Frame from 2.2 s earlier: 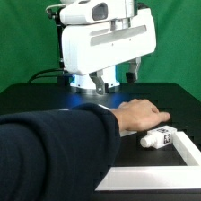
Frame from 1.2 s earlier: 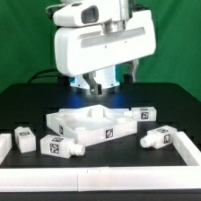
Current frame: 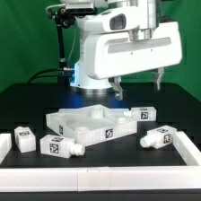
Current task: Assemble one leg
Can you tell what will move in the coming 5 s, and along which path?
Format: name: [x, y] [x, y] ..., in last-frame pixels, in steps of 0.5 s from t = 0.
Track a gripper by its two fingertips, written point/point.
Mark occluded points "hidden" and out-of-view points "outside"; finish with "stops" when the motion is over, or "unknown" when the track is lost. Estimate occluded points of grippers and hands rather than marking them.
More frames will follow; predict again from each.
white table leg with tags: [160, 137] [160, 137] [160, 137] [160, 137] [160, 137] [160, 137] [161, 137] [164, 115] [156, 93] [159, 95] [168, 100]
gripper: [124, 99]/[150, 93] [128, 99]/[160, 93] [137, 99]/[172, 97] [144, 101]/[176, 102] [142, 117]/[171, 121] [145, 135]/[172, 140] [149, 139]/[167, 142] [152, 132]/[165, 134] [140, 88]/[154, 87] [152, 99]/[165, 99] [157, 100]/[170, 100]

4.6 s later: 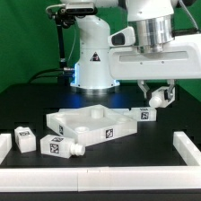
white table leg with tags: [163, 97] [169, 101] [173, 113] [175, 121] stops
gripper: [153, 99]/[166, 99] [160, 102]/[173, 102] [166, 118]/[178, 119] [168, 122]/[180, 123] [157, 116]/[182, 117] [121, 101]/[152, 97] [121, 101]/[152, 96] [88, 112]/[115, 105] [71, 114]/[98, 107] [50, 122]/[75, 114] [44, 131]/[69, 124]

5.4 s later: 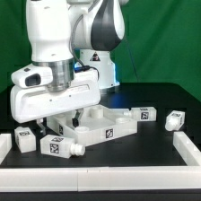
white square tabletop: [92, 124] [97, 124] [102, 124] [110, 126] [121, 131] [133, 137] [145, 147] [147, 153] stops
white table leg with tags: [62, 147] [61, 147] [61, 147] [61, 147] [61, 147] [61, 147] [61, 147] [61, 147] [61, 147] [57, 147] [57, 147]
white table leg with tags: [141, 114] [141, 114] [141, 114] [142, 114] [144, 114] stops
gripper: [47, 134]/[72, 127] [57, 131]/[63, 130] [60, 128]/[62, 128] [83, 121]/[85, 121] [86, 130]/[88, 130] [87, 136]/[90, 136] [99, 146]/[102, 145] [99, 153]/[102, 153] [95, 154]/[105, 154] [74, 128]/[107, 126] [63, 131]/[97, 126]

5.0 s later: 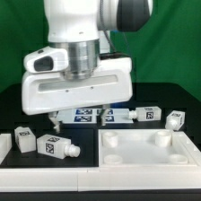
white table leg with tags: [57, 147] [57, 147] [57, 147] [57, 147] [57, 147] [57, 147] [58, 147] [60, 146] [62, 145] stops
white table leg with tags: [25, 139] [25, 139] [25, 139] [25, 139] [25, 139] [25, 139] [26, 139] [29, 136] [32, 133] [33, 132] [33, 132]
gripper: [63, 131]/[97, 126] [31, 132]/[63, 125] [23, 135]/[57, 130] [20, 139]/[54, 132] [8, 130]/[42, 123] [9, 134]/[43, 127] [12, 140]/[45, 134] [18, 138]/[51, 133] [58, 128]/[85, 122] [96, 120]/[117, 114] [90, 122]/[112, 114]

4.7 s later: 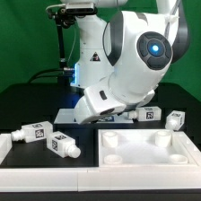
gripper: [95, 121]/[117, 114] [81, 111]/[104, 104] [81, 102]/[105, 95] [72, 95]/[96, 84] [65, 93]/[90, 81] [63, 90]/[89, 79] [48, 102]/[76, 87] [45, 109]/[72, 93] [27, 134]/[56, 119] [38, 143]/[66, 128] [40, 155]/[67, 141]

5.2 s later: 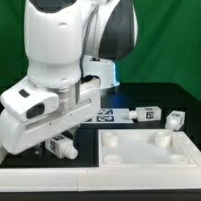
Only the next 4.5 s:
white table leg with tags: [61, 146] [57, 147] [67, 113] [72, 106] [81, 105] [86, 109] [89, 116] [92, 119] [98, 120] [100, 121]
gripper: [40, 155]/[67, 141] [48, 150]/[60, 144] [60, 112]/[69, 107] [66, 109]/[73, 105] [76, 105]/[80, 101] [86, 109]/[84, 106] [89, 113]/[86, 110] [96, 121]/[90, 120] [104, 121]/[97, 121] [106, 121]/[97, 121]

